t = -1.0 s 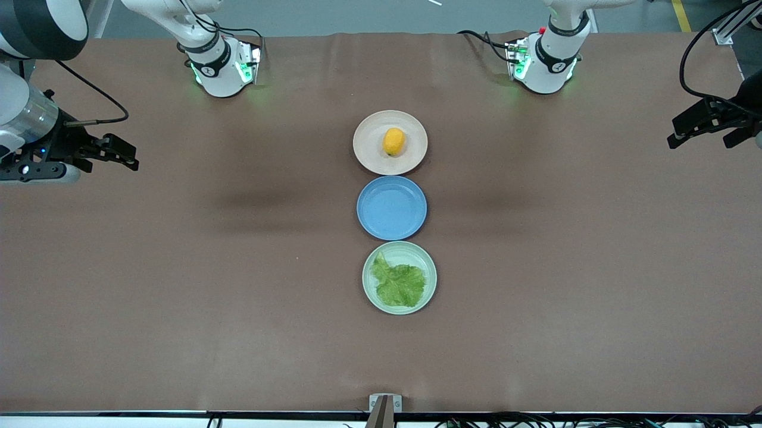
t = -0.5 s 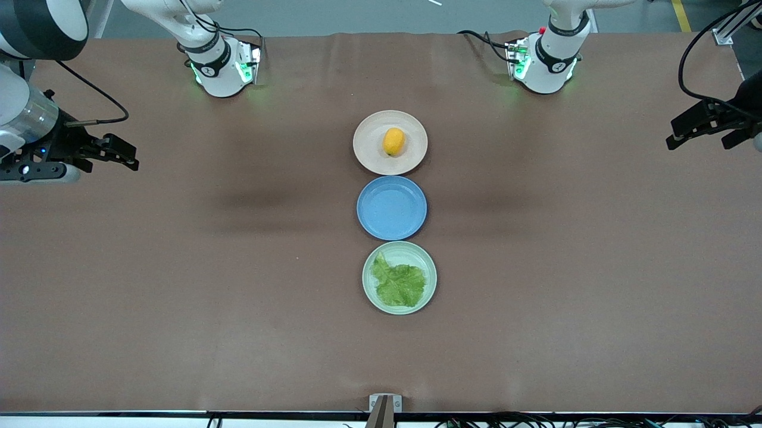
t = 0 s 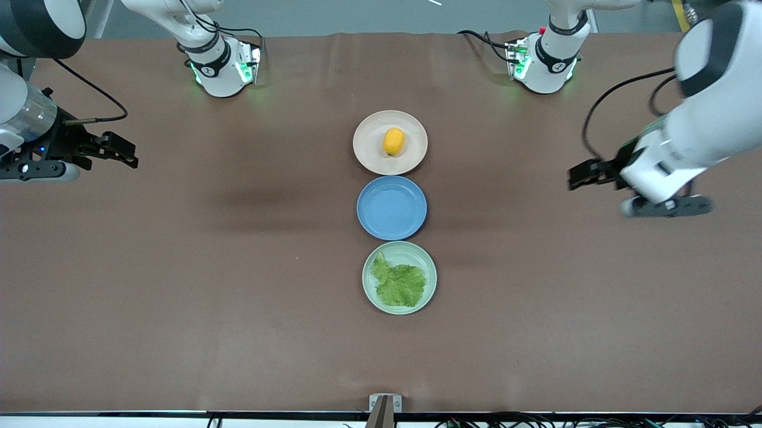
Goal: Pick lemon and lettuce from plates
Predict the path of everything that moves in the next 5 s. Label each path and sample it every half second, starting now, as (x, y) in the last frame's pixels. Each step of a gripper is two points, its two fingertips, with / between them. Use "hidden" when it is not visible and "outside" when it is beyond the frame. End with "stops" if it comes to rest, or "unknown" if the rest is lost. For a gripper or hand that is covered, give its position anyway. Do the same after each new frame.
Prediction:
yellow lemon: (394, 141) (394, 141) (394, 141) (394, 141) (394, 141) (394, 142) (391, 143) (364, 160) (279, 202) (242, 222) (216, 237)
green lettuce leaf: (399, 283) (399, 283) (399, 283) (399, 283) (399, 283) (399, 283) (399, 284) (398, 285) (398, 285) (408, 276) (442, 261)
robot's left gripper: (572, 186)/(615, 185) (467, 229)/(503, 219) (412, 259)/(437, 238) (399, 279)/(416, 255) (395, 285)/(408, 260) (395, 284)/(404, 267) (393, 281)/(402, 266) (395, 279)/(400, 271) (397, 277)/(397, 276) (393, 280)/(393, 279) (436, 255)/(437, 255)
robot's right gripper: (93, 166)/(135, 165) (121, 186)/(161, 184) (233, 164)/(269, 171) (339, 134)/(369, 144) (372, 135)/(399, 144) (377, 133)/(403, 141) (382, 137)/(400, 142) (358, 154)/(377, 160) (267, 196)/(288, 201) (211, 225)/(232, 227) (202, 233)/(223, 233)

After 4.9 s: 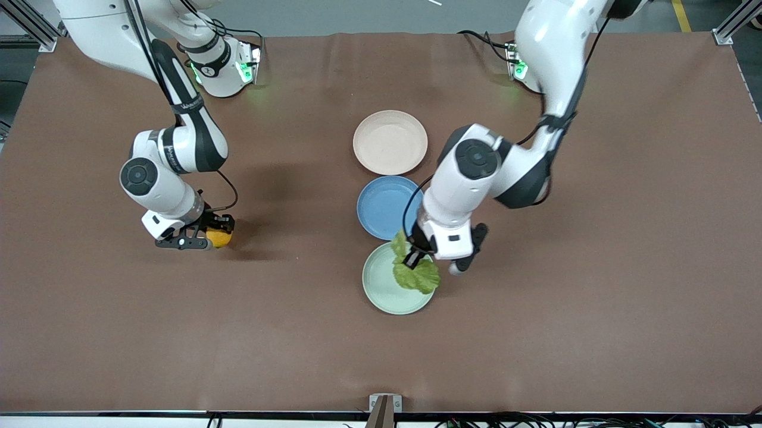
green lettuce leaf: (416, 269) (499, 243) (526, 223) (538, 214) (544, 219) stops
robot's left gripper: (410, 264)/(410, 263) (503, 234)/(504, 233) (538, 212)/(539, 212) (542, 204)/(543, 204) (539, 213)/(558, 212) (585, 192)/(622, 191) (637, 171)/(679, 169) (639, 158)/(684, 157) (636, 158)/(682, 157) (641, 158)/(688, 157) (653, 157)/(701, 157)
robot's right gripper: (208, 230)/(228, 231) (201, 236)/(221, 237) (202, 236)/(222, 236) (182, 233)/(215, 233) (122, 216)/(162, 217) (72, 211)/(116, 211) (80, 206)/(123, 204) (80, 183)/(123, 181) (74, 166)/(118, 164) stops

